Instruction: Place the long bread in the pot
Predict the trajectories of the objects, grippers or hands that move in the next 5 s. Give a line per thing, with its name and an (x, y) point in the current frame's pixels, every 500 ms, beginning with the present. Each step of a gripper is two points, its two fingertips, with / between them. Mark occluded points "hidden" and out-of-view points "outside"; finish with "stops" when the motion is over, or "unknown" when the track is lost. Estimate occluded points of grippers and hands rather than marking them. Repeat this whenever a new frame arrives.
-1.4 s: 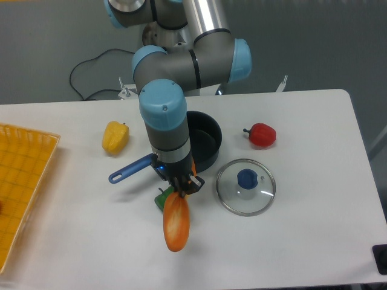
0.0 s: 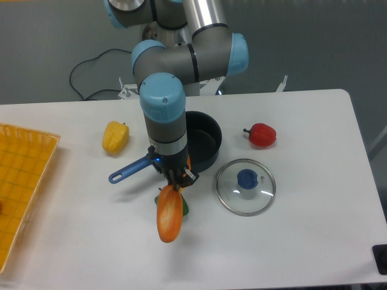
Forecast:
long orange bread: (174, 195) (170, 192) (165, 188) (166, 178) (160, 172) (160, 166) (167, 160) (172, 157) (175, 155) (177, 154) (175, 157)
gripper: (176, 185)/(175, 184) (175, 183)/(174, 183) (169, 183)/(168, 182) (171, 172)/(170, 171) (165, 167)/(164, 166) (166, 161)/(166, 161) (171, 156)/(171, 155) (181, 153)/(180, 152) (182, 152)/(181, 150) (184, 154)/(181, 148) (187, 157)/(180, 144)

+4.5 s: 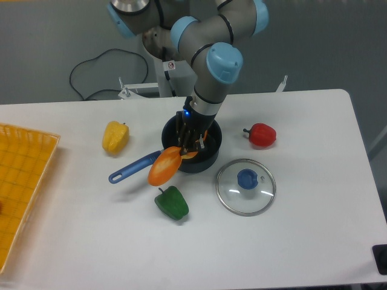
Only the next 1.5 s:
gripper: (184, 154)/(181, 148) (187, 157)/(180, 144) (187, 156)/(180, 142) (187, 146)/(177, 126)

